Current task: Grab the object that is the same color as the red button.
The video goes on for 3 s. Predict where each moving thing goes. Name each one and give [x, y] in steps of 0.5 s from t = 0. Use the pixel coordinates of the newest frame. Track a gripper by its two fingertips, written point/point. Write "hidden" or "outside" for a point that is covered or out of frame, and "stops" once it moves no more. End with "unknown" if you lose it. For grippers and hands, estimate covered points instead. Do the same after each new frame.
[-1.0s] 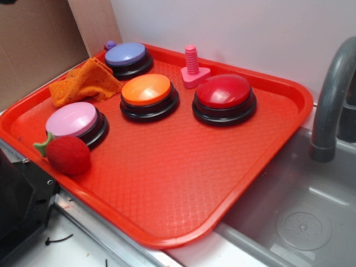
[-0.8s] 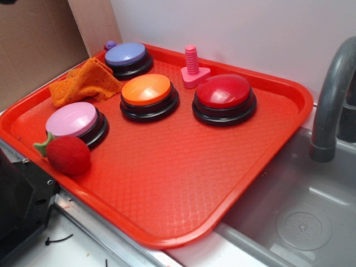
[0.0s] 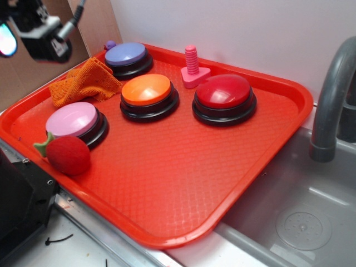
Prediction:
red plush strawberry: [66, 155] [66, 155] [66, 155] [66, 155] [66, 155] [71, 129] [81, 87]
robot's right gripper: [17, 52]/[59, 55] [47, 112]/[93, 117] [54, 140]/[99, 148] [52, 157]/[94, 168] [57, 160]/[88, 166] [56, 149]/[83, 154] [79, 88]/[105, 91]

